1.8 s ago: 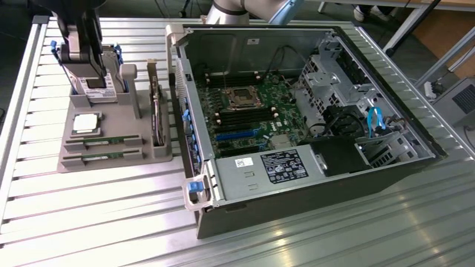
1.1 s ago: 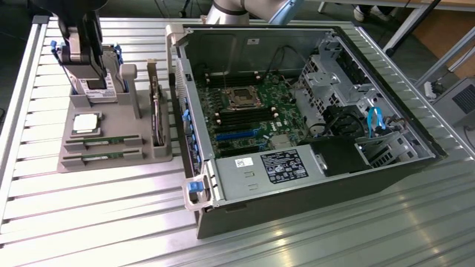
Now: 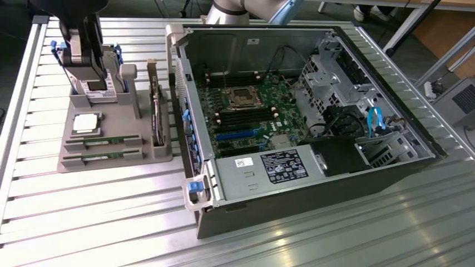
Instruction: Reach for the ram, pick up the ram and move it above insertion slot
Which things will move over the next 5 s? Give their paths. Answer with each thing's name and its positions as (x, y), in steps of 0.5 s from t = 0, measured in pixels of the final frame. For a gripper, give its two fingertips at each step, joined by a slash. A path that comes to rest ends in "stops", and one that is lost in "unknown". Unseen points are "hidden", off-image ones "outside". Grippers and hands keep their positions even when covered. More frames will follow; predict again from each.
gripper: (99, 76)/(99, 86) (100, 77)/(99, 87) (100, 77)/(99, 87) (100, 78)/(100, 88) (100, 79)/(100, 89) (100, 79)/(100, 89) (101, 80)/(100, 90) (101, 81)/(101, 91) (101, 82)/(101, 92) (102, 83)/(102, 93) (103, 86)/(103, 96)

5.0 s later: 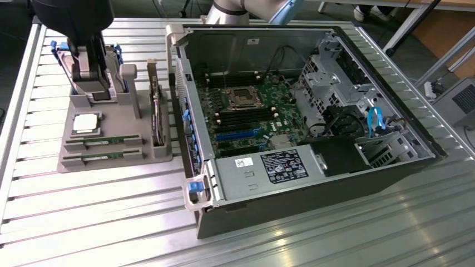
gripper: (103, 86)/(103, 96) (103, 87)/(103, 97) (103, 88)/(103, 97) (104, 91)/(105, 101) (104, 92)/(105, 102) (105, 95)/(106, 105) (105, 96)/(106, 105) (106, 97)/(106, 107) (106, 101)/(107, 110) stops

